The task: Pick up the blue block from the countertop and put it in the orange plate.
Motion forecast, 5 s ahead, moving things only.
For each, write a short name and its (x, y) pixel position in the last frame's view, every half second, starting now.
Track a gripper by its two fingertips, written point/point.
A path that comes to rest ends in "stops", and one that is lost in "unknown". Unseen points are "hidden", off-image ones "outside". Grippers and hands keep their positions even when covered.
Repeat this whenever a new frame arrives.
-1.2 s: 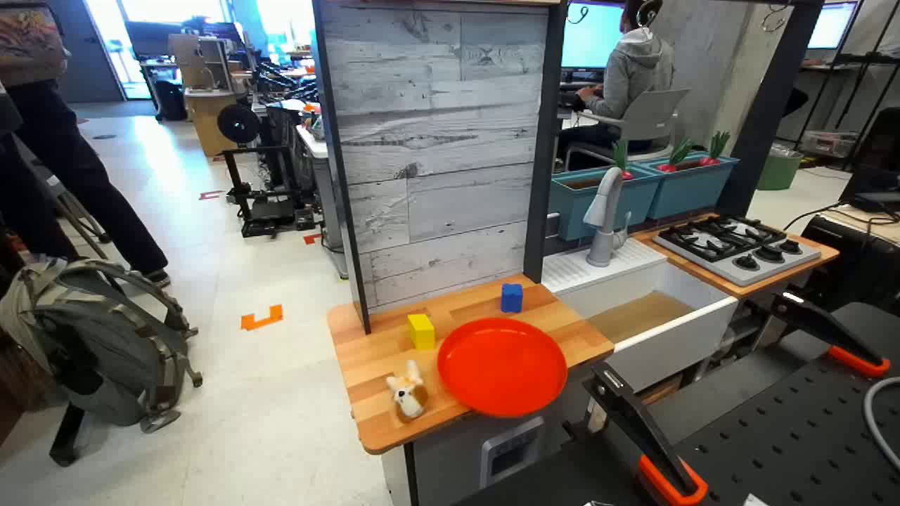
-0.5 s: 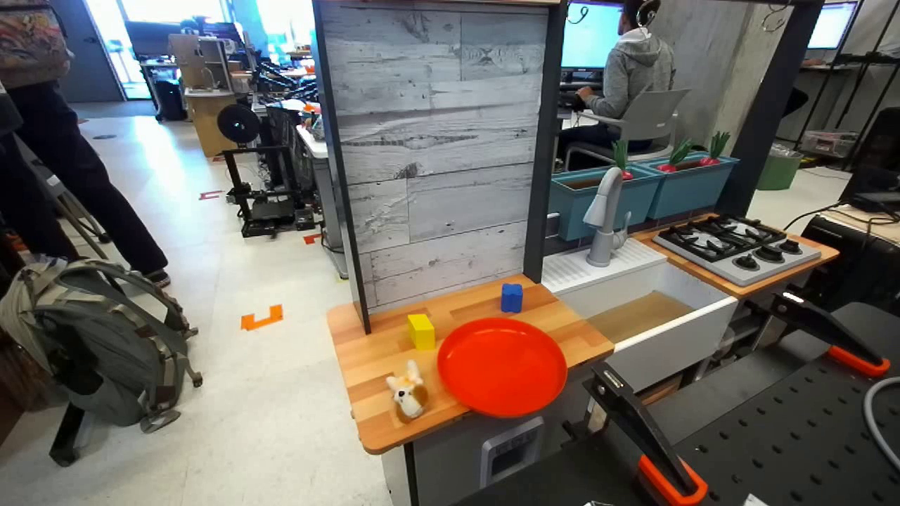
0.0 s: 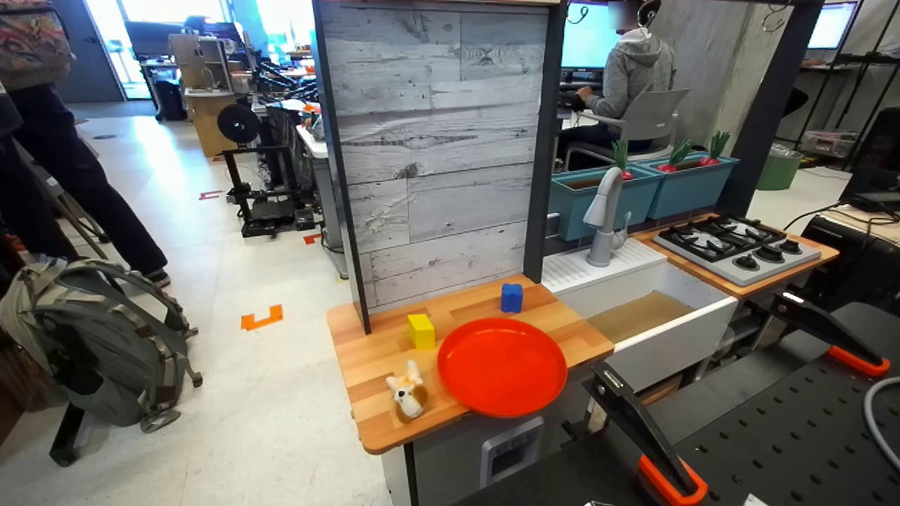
gripper: outside outside outside (605, 106)/(525, 102) (602, 115)/(525, 113) (615, 173)/(544, 173) (604, 244)/(543, 243) (578, 273)/(524, 272) (551, 292)/(501, 290) (532, 299)/(501, 298) (523, 300)/(502, 299)

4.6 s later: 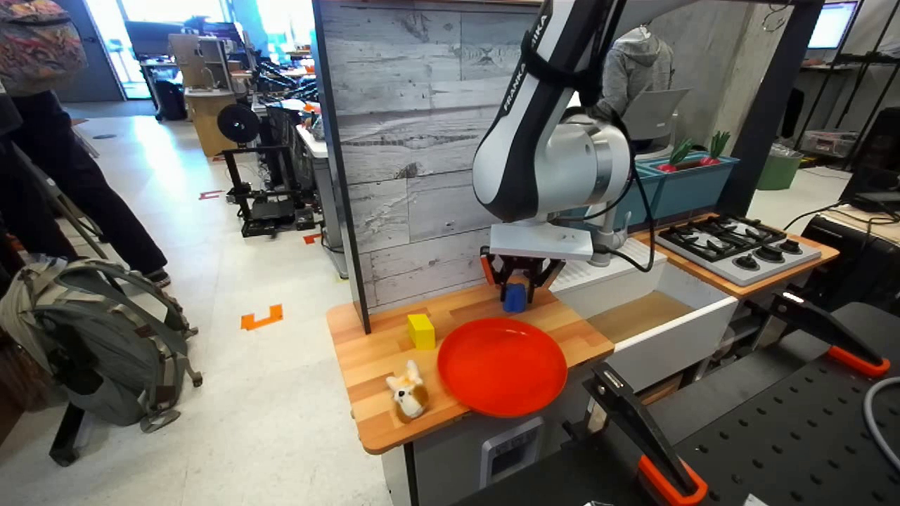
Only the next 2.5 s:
blue block: (515, 298) (511, 296) (495, 288) (509, 327) (512, 341) (513, 349)
gripper: (529, 300)/(502, 299) (520, 298)/(499, 298) (507, 292)/(483, 292) (520, 328)/(495, 332) (526, 347)/(501, 352) (531, 346)/(491, 353)

